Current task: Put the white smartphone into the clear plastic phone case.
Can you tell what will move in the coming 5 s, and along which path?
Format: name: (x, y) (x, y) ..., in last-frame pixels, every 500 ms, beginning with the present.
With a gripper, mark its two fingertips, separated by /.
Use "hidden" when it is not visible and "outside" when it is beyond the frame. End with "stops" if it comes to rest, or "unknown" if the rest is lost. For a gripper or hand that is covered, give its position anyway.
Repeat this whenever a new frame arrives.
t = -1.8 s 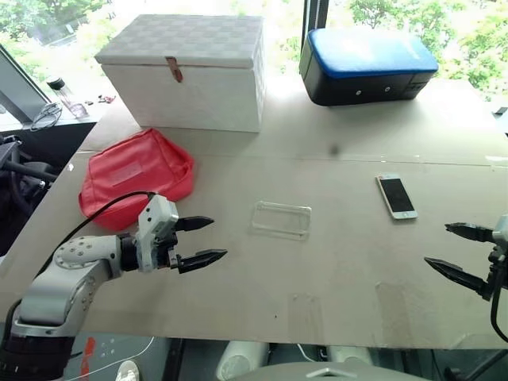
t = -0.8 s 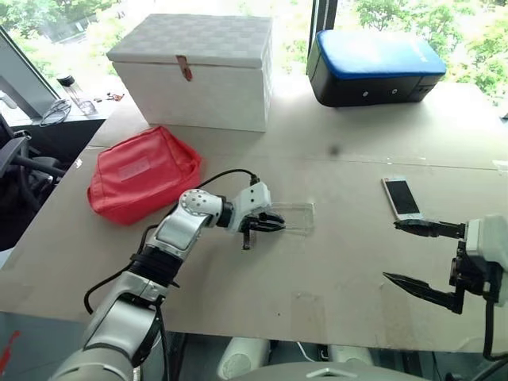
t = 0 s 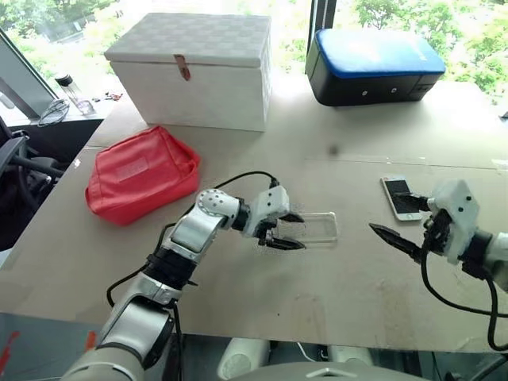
white smartphone: (401, 198) (397, 197) (394, 201) (377, 199) (316, 199) (322, 221) (322, 226) (324, 229) stops
left gripper: (305, 221)/(306, 247) (278, 169)/(291, 207) (271, 173)/(286, 210) (264, 177)/(280, 213) (237, 193)/(255, 226) (227, 202)/(247, 233) (226, 200)/(247, 233) (229, 197)/(249, 229) (228, 198)/(248, 230) (230, 201)/(248, 233) (234, 201)/(252, 234)
right gripper: (393, 194)/(369, 224) (396, 187)/(375, 195) (396, 190)/(375, 198) (382, 188)/(362, 199) (309, 184)/(302, 214) (310, 205)/(312, 235) (310, 211)/(314, 240) (311, 214)/(314, 245) (314, 213)/(314, 238) (312, 218)/(312, 233) (307, 228)/(307, 235)

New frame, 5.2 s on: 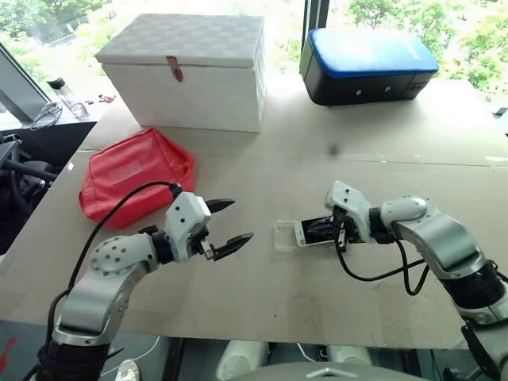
white smartphone: (325, 230) (323, 229) (323, 234) (323, 239) (321, 241) (319, 244) (321, 239) (324, 229) (325, 221) stops
right gripper: (307, 228)/(307, 233) (337, 191)/(338, 195) (335, 207)/(336, 211) (332, 223)/(334, 226) (325, 247)/(327, 251) (317, 271)/(320, 275) (315, 260)/(318, 263) (323, 224)/(325, 227) (328, 194)/(329, 198) (330, 199)/(332, 202) (305, 213)/(306, 216)

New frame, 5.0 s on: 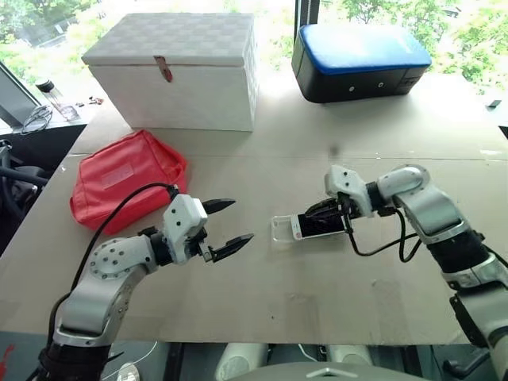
white smartphone: (321, 224) (322, 224) (324, 226) (326, 226) (320, 226) (306, 226) (304, 228) (304, 228) (302, 230) stops
left gripper: (236, 201)/(254, 234) (236, 204)/(254, 237) (239, 211)/(255, 245) (256, 228)/(260, 237) (269, 228)/(269, 231) (275, 225)/(275, 228) (265, 215)/(266, 218) (297, 223)/(297, 226) (293, 226)/(293, 230) stops
right gripper: (305, 213)/(306, 216) (291, 217)/(292, 221) (296, 211)/(299, 219) (341, 212)/(342, 217) (356, 215)/(357, 218) (334, 224)/(335, 227) (341, 225)/(342, 228) (315, 212)/(316, 216) (317, 220)/(318, 223) (320, 228)/(321, 231) (324, 235)/(325, 239)

